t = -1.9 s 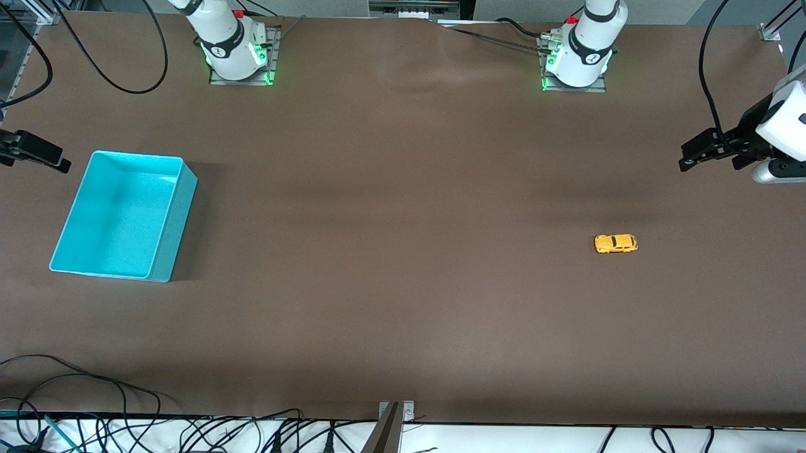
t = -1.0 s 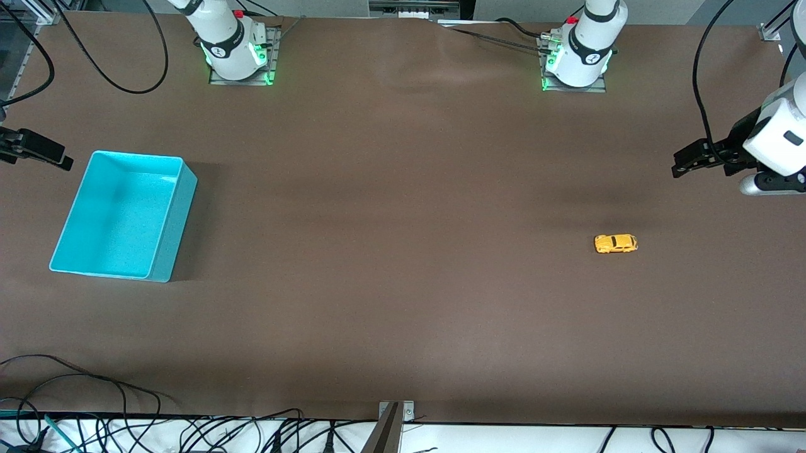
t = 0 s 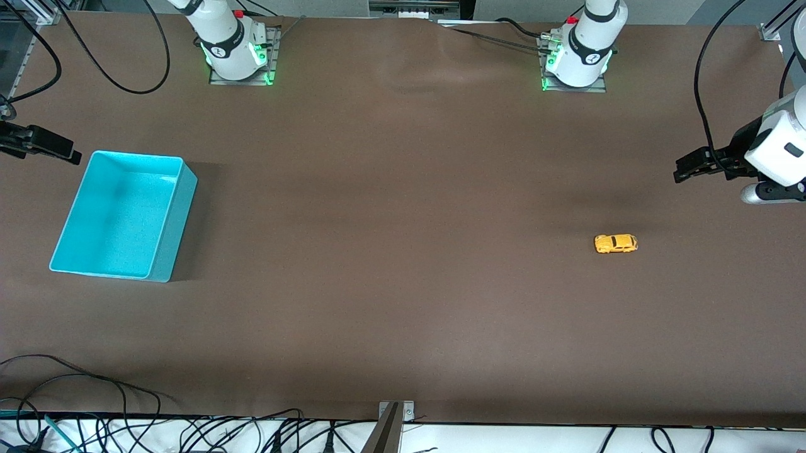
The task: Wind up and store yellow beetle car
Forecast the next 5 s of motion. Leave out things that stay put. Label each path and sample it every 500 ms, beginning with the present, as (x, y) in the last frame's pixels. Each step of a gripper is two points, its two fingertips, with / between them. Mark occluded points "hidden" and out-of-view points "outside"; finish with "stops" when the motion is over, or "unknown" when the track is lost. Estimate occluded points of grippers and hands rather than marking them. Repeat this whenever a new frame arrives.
robot's left gripper: (677, 177)/(724, 175) (677, 177)/(724, 175) (677, 177)/(724, 175) (675, 179)/(721, 177) (675, 179)/(721, 177) (674, 179)/(721, 177) (674, 179)/(721, 177) (676, 179)/(722, 177) (677, 179)/(723, 177) (672, 181)/(718, 179) (684, 197)/(729, 195)

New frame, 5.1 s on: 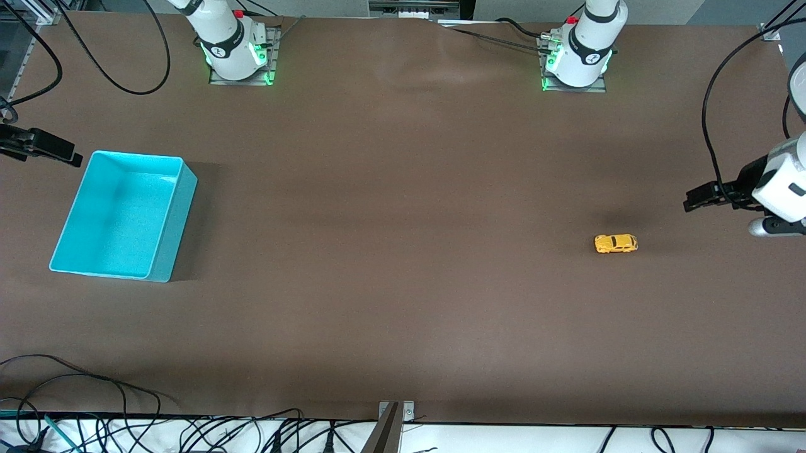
yellow beetle toy car: (616, 243) (616, 243) (616, 243) (616, 243) (616, 243) (616, 243) (614, 243) (610, 242) (607, 241) (621, 242) (651, 245)
robot's left gripper: (686, 207)/(730, 205) (665, 230)/(704, 228) (640, 233)/(677, 232) (626, 225)/(658, 236) (623, 214)/(645, 242) (619, 220)/(629, 251) (618, 225)/(623, 253) (610, 236)/(611, 250) (607, 234)/(608, 248) (615, 234)/(615, 249) (648, 239)/(649, 253)

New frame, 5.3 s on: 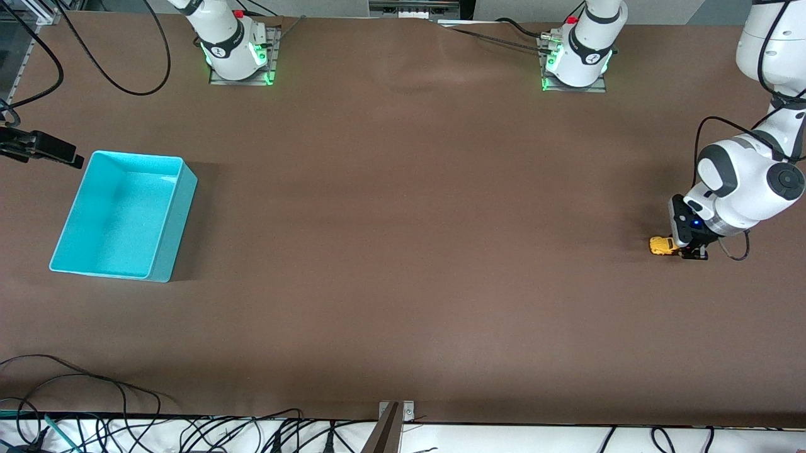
yellow beetle toy car: (671, 247) (649, 246) (554, 244) (399, 242) (232, 242) (216, 243) (208, 244) stops
robot's left gripper: (673, 240)/(676, 254) (669, 238)/(672, 259) (679, 243)/(683, 275) (696, 246)/(703, 279) (708, 237)/(717, 271) (721, 235)/(736, 271) (721, 200)/(753, 236) (720, 140)/(766, 170) (696, 114)/(749, 124) (682, 121)/(736, 126) (683, 121)/(736, 126)
robot's right gripper: (30, 158)/(79, 163) (30, 158)/(79, 163) (31, 158)/(79, 163) (31, 158)/(79, 163) (33, 160)/(82, 165) (53, 186)/(101, 182) (91, 221)/(132, 197) (129, 251)/(153, 216) (163, 271)/(178, 234) (185, 275)/(196, 240) (195, 273)/(206, 241)

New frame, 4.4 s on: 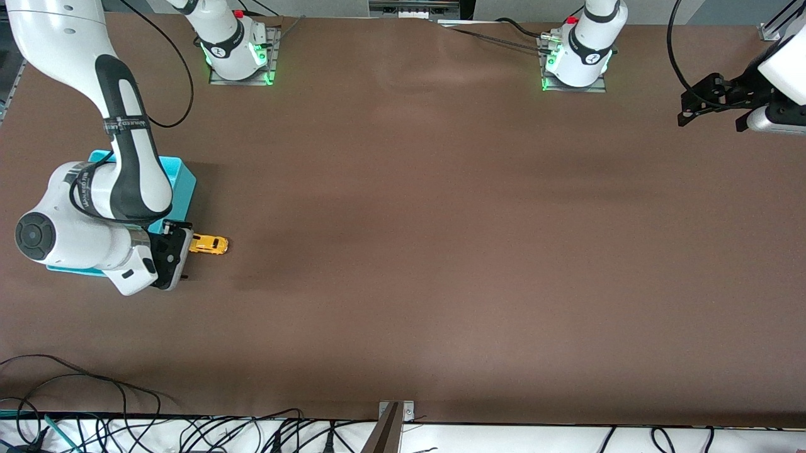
yellow beetle toy car: (208, 244) (208, 244) (208, 244) (208, 244) (208, 243) (208, 241) (200, 242) (174, 235) (148, 228) (130, 222) (131, 221)
robot's right gripper: (184, 274)/(196, 239) (194, 274)/(205, 241) (194, 266)/(205, 234) (196, 257)/(207, 225) (199, 255)/(210, 224) (204, 248)/(209, 234) (193, 248)/(198, 231) (121, 234)/(130, 218) (115, 232)/(125, 218) (125, 227)/(135, 214) (126, 226)/(135, 213)

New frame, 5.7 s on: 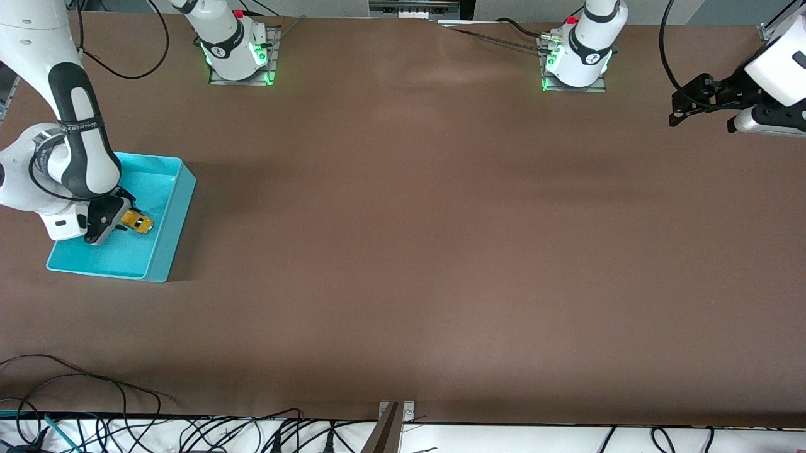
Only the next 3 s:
robot's right gripper: (124, 228)/(137, 211) (101, 243)/(124, 214) (70, 230)/(104, 204) (78, 214)/(126, 203) (71, 194)/(121, 189) (78, 191)/(127, 190) (78, 190)/(127, 190)

